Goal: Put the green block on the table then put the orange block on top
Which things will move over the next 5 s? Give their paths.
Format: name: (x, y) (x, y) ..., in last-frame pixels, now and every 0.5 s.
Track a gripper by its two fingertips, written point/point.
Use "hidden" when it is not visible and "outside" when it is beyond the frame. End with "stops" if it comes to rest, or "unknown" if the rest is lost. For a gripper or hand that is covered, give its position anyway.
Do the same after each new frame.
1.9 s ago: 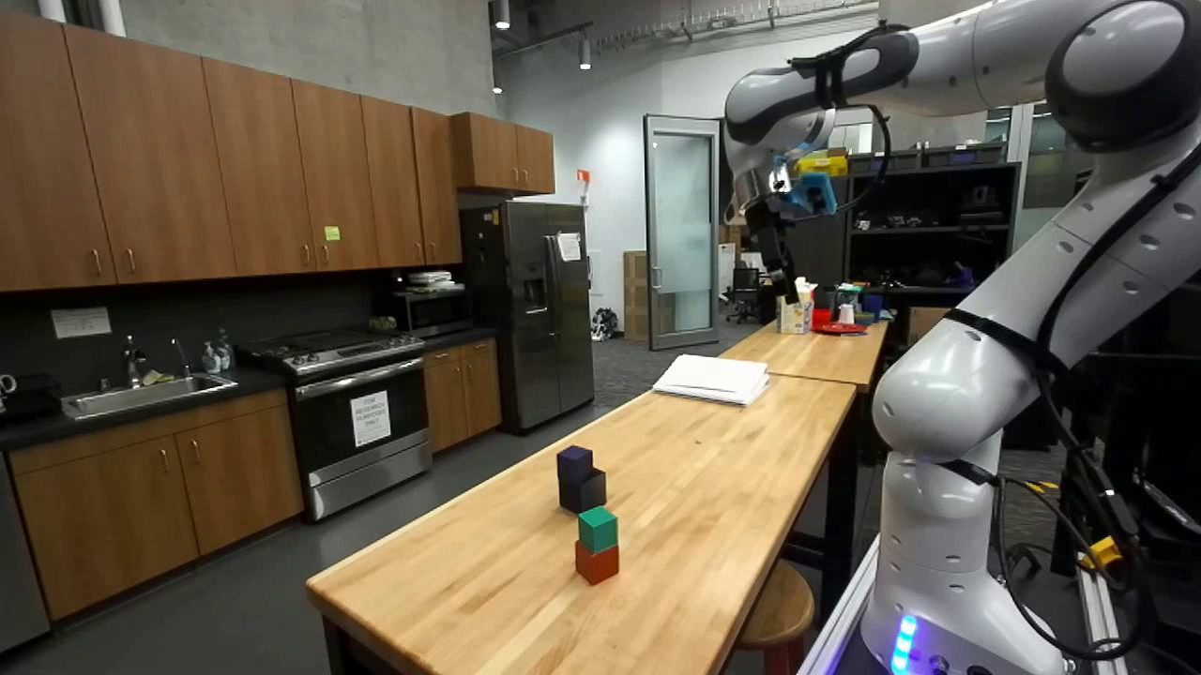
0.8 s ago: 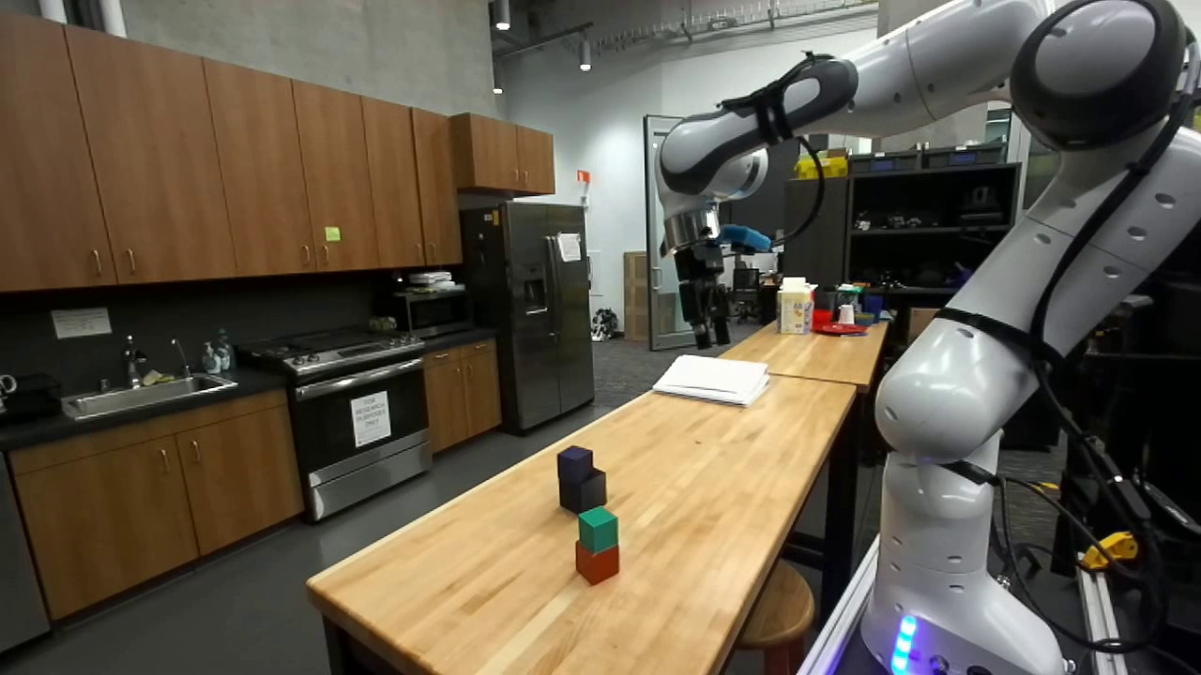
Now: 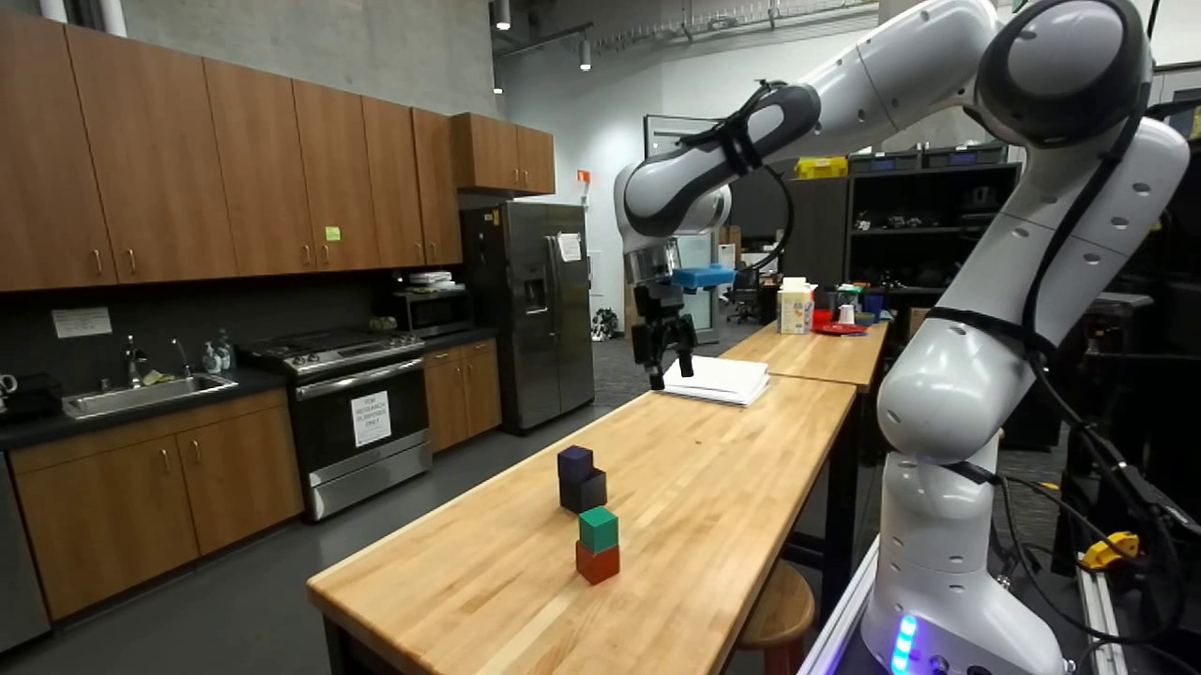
green block: (597, 529) (597, 529) (597, 529) (597, 529) (599, 529) (601, 529) (600, 528) (581, 526) (563, 524) (548, 532) (542, 537)
gripper: (687, 379)/(660, 391) (659, 406)/(625, 418) (627, 441)/(587, 454) (615, 469)/(576, 485) (618, 492)/(579, 511) (621, 508)/(584, 529) (616, 527)/(595, 540) (596, 525)/(578, 538) (574, 523)/(558, 537) (558, 530)/(545, 546) (553, 530)/(537, 549)

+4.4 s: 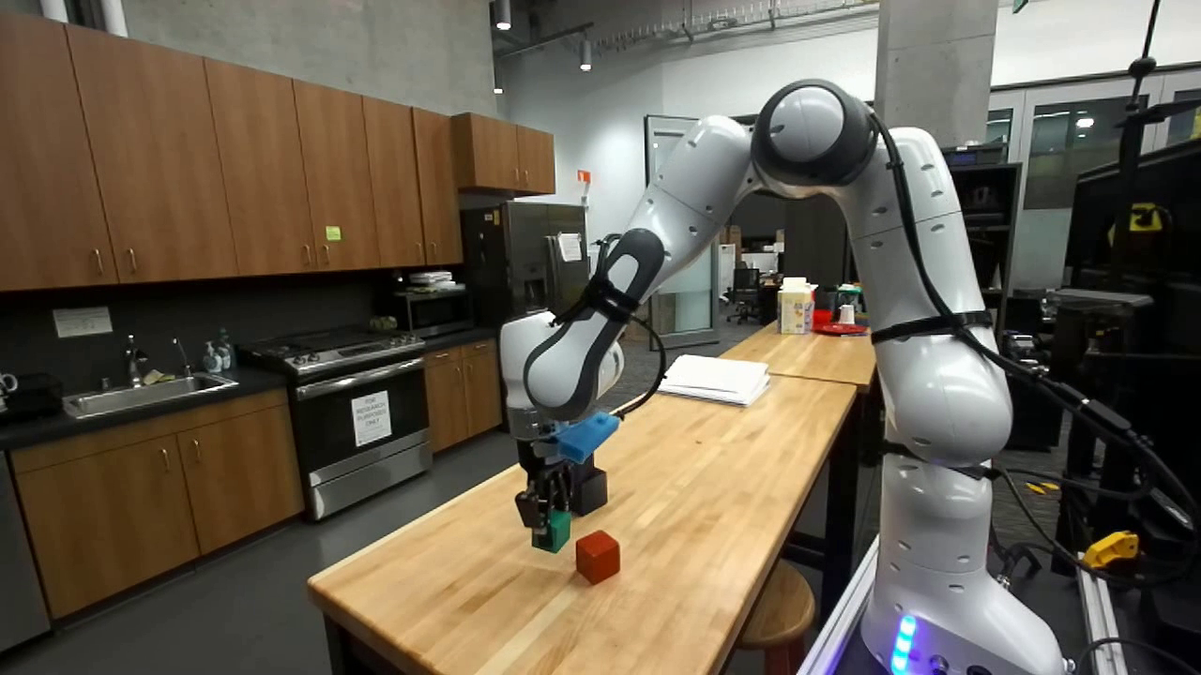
orange block: (597, 557) (597, 557) (597, 557) (597, 557) (597, 557) (597, 557) (597, 557) (597, 557) (597, 557) (588, 552) (569, 534)
gripper: (561, 529)/(547, 544) (551, 534)/(538, 551) (561, 511)/(537, 539) (581, 498)/(554, 526) (592, 504)/(558, 532) (615, 520)/(580, 548) (627, 519)/(591, 544) (627, 531)/(588, 554) (624, 544)/(586, 566) (607, 550)/(583, 565) (586, 533)/(562, 546)

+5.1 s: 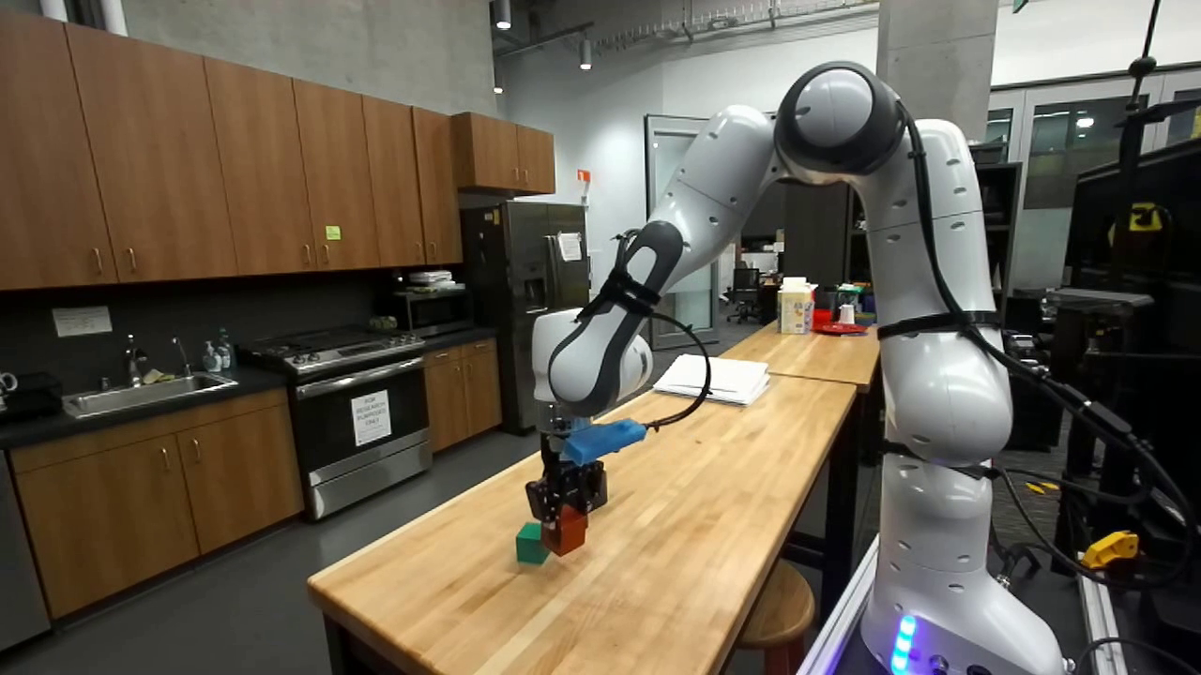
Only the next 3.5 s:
orange block: (563, 529) (553, 524) (544, 520) stops
gripper: (580, 528)/(556, 540) (562, 508)/(539, 520) (551, 503)/(535, 517) (550, 508)/(538, 522) (549, 507)/(537, 523) (545, 498)/(528, 521) (550, 479)/(531, 501) (578, 449)/(554, 469)

